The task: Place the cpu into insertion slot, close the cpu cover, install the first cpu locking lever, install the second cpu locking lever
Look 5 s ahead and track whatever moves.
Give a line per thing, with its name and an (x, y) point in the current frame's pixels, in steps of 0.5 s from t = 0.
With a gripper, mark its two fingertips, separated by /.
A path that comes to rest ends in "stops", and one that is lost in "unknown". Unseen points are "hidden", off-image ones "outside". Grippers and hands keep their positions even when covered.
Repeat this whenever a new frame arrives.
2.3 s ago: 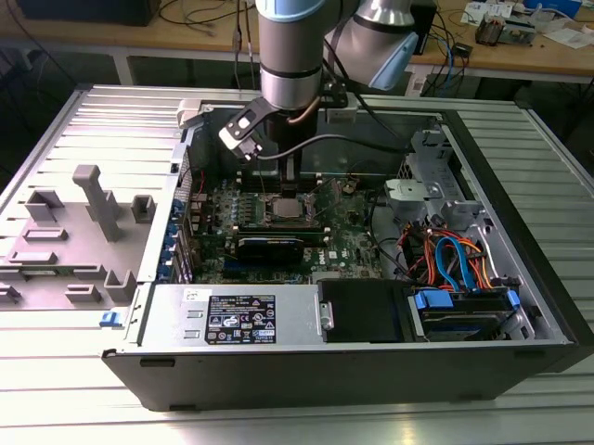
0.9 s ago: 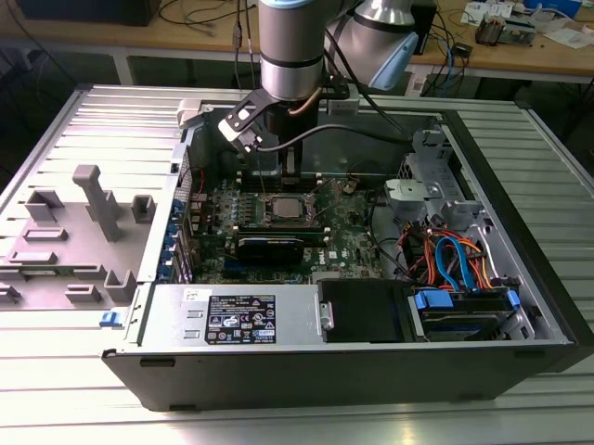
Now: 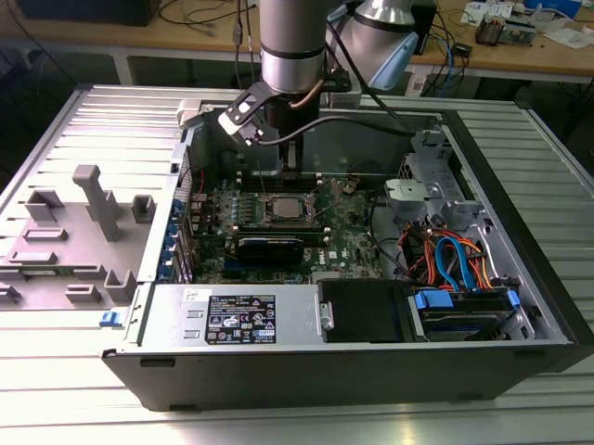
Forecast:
gripper: (290, 186)/(290, 186) (296, 186)/(296, 186) (299, 186)/(299, 186) (299, 185)/(299, 185) (299, 184)/(299, 184) (299, 184)/(299, 184) (300, 184)/(300, 184) (302, 184)/(302, 184) stops

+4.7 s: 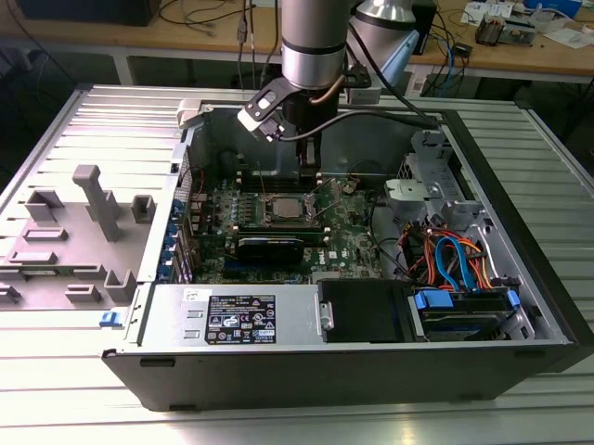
gripper: (305, 183)/(305, 183) (305, 182)/(305, 181) (308, 182)/(308, 181) (309, 182)/(309, 181) (310, 182)/(310, 181) (311, 182)/(311, 181) (311, 181)/(311, 181) (311, 181)/(311, 181) (313, 181)/(313, 181) (318, 182)/(318, 181) (326, 182)/(326, 181)

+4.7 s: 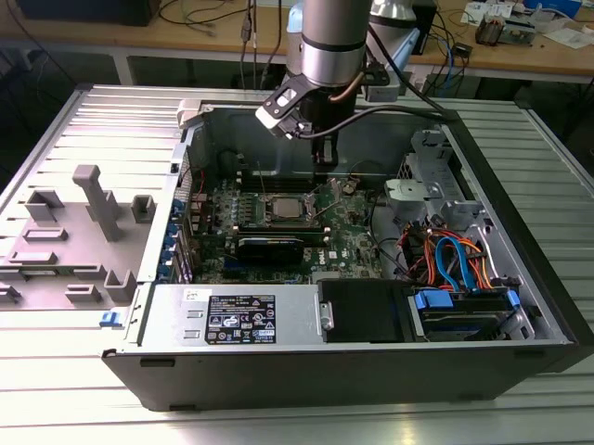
gripper: (320, 182)/(320, 181) (330, 182)/(330, 182) (336, 182)/(336, 182) (339, 182)/(339, 182) (339, 182)/(339, 182) (339, 182)/(339, 182) (340, 182)/(339, 182) (342, 182)/(342, 182) stops

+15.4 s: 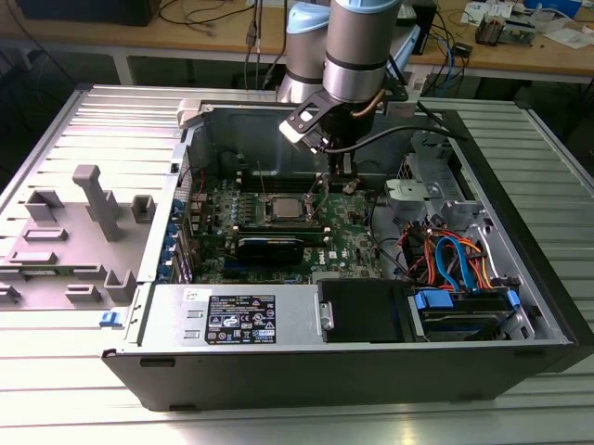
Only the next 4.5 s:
gripper: (334, 191)/(334, 190) (334, 191)/(334, 190) (334, 191)/(334, 190) (333, 191)/(333, 190) (328, 191)/(327, 190) (327, 191)/(327, 190) (327, 191)/(327, 190) (324, 191)/(324, 190) stops

